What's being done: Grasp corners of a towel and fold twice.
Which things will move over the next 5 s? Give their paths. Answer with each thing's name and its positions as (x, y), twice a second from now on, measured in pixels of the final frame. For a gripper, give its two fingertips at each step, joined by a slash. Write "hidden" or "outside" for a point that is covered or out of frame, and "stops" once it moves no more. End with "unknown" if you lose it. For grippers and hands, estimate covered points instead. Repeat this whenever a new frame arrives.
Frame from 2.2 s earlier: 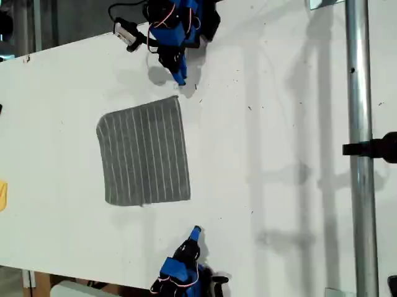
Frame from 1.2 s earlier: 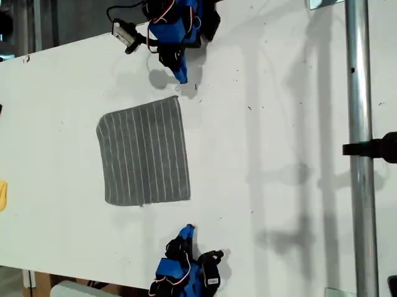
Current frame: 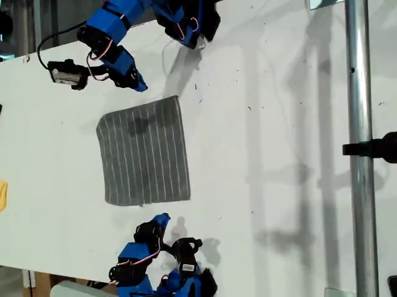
gray striped towel: (144, 153) (144, 153) (144, 153) (144, 153) (143, 153) (143, 153) (143, 153) (143, 153) (140, 154) (159, 153) (174, 150)
robot's left gripper: (165, 210)/(165, 210) (166, 211)/(166, 211) (167, 210)/(167, 210) (168, 210)/(168, 210) (168, 209)/(168, 209) (163, 202)/(162, 210) (168, 192)/(163, 205) (182, 187)/(175, 201) (179, 184)/(179, 185) (193, 186)/(193, 186) (215, 195)/(215, 196)
robot's right gripper: (141, 83)/(141, 83) (139, 82)/(144, 99) (157, 89)/(165, 105) (165, 95)/(172, 108) (163, 102)/(164, 102) (164, 103)/(164, 103) (165, 103)/(165, 103) (164, 104)/(165, 105) (164, 105)/(164, 105) (176, 104)/(177, 104) (193, 101)/(193, 101)

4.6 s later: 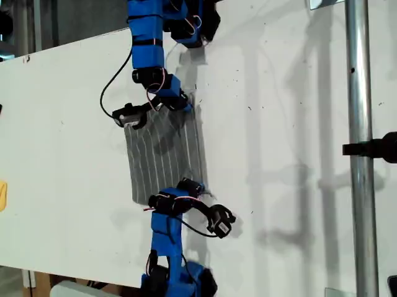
gray striped towel: (165, 152) (176, 150) (157, 152) (159, 152) stops
robot's left gripper: (201, 188)/(201, 189) (207, 193)/(207, 194) (154, 194)/(154, 195) (160, 194)/(159, 194) (178, 194)/(177, 195) (173, 204)/(168, 216) (174, 225)/(173, 241) (206, 242)/(205, 252) (203, 232)/(203, 232) stops
robot's right gripper: (183, 103)/(183, 103) (184, 102)/(184, 102) (133, 105)/(133, 105) (140, 104)/(140, 104) (160, 104)/(160, 104) (160, 96)/(161, 102) (151, 71)/(150, 89) (157, 68)/(151, 89) (150, 73)/(148, 96) (154, 93)/(156, 115) (154, 113)/(154, 117)

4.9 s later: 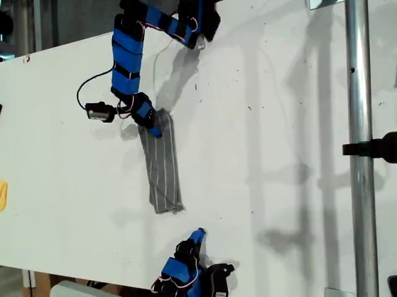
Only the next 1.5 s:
gray striped towel: (161, 162) (161, 129) (162, 116) (164, 119)
robot's right gripper: (154, 116)/(155, 129) (145, 77)/(145, 78) (155, 118)/(155, 118) (110, 120)/(107, 143)

